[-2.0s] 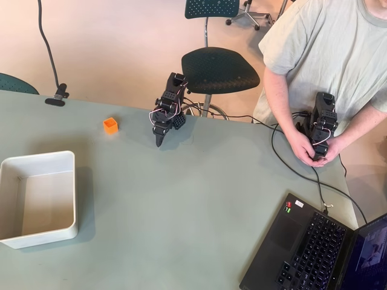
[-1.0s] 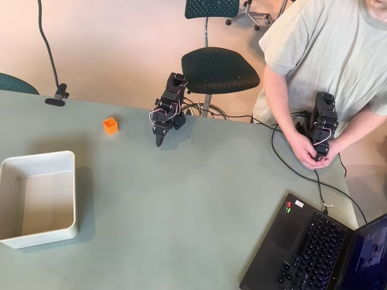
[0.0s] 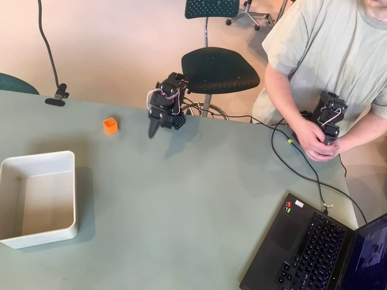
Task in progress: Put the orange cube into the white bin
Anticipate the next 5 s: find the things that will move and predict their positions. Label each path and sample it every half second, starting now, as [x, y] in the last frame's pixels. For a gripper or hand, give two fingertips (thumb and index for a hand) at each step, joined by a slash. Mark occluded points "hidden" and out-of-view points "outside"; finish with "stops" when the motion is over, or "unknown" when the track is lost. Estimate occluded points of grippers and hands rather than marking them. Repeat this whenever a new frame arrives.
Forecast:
orange cube: [111, 126] [111, 126] [111, 126] [111, 126] [111, 126] [111, 126] [111, 126] [111, 126] [114, 124] [108, 124] [102, 124]
black robot gripper: [149, 137]/[151, 138] [119, 127]/[122, 128] [103, 123]/[119, 121] [96, 118]/[123, 118] [99, 125]/[126, 122] [97, 127]/[122, 120] [99, 130]/[122, 121] [103, 130]/[122, 122] [106, 130]/[120, 123] [101, 130]/[114, 122] [96, 129]/[108, 121]
hand on the left: [324, 140]/[334, 152] [290, 135]/[300, 149] [269, 134]/[278, 146] [263, 131]/[269, 144] [259, 138]/[266, 149] [256, 138]/[266, 148] [255, 140]/[266, 150] stops
hand on the right: [329, 144]/[318, 157] [302, 137]/[288, 147] [287, 134]/[273, 142] [284, 129]/[269, 138] [280, 130]/[267, 141] [276, 129]/[262, 143] [273, 130]/[262, 143] [273, 130]/[261, 144] [272, 132]/[260, 146] stops

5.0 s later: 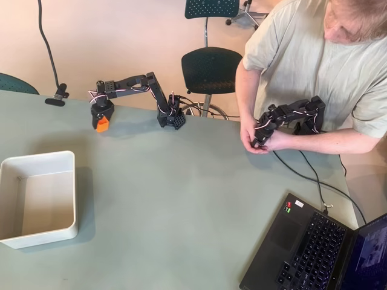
orange cube: [102, 124] [82, 126] [66, 134] [61, 155] [56, 161] [56, 162] [41, 202] [41, 207] stops
black robot gripper: [96, 129]/[108, 121] [75, 130]/[86, 125] [59, 136]/[70, 132] [56, 158]/[63, 156] [52, 162]/[59, 162] [50, 161]/[57, 163] [56, 155]/[53, 166] [54, 144]/[60, 152] [85, 130]/[106, 132] [97, 135]/[121, 134] [109, 137]/[133, 136]
hand on the left: [253, 141]/[265, 152] [267, 147]/[278, 157] [268, 151]/[279, 163] [270, 169]/[280, 183] [268, 173]/[278, 189] [270, 172]/[279, 187] [273, 169]/[282, 185] [288, 151]/[295, 163] [297, 135]/[306, 149] [295, 139]/[303, 152] [295, 142]/[303, 155]
hand on the right: [272, 134]/[259, 147] [281, 144]/[268, 154] [278, 155]/[256, 166] [270, 179]/[244, 186] [265, 185]/[237, 191] [251, 181]/[234, 191] [245, 179]/[234, 190] [271, 156]/[256, 160] [310, 141]/[295, 154] [309, 144]/[295, 155] [309, 146]/[295, 157]

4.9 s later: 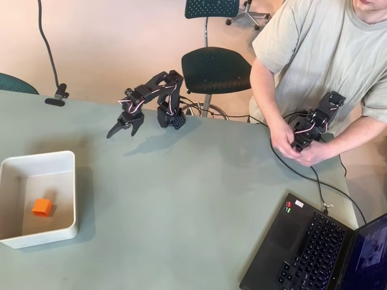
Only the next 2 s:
black robot gripper: [107, 138]/[132, 136] [119, 138]/[138, 137] [124, 137]/[139, 137] [125, 132]/[137, 137] [129, 133]/[138, 137]
hand on the left: [293, 142]/[301, 155] [297, 144]/[305, 156] [300, 141]/[309, 153] stops

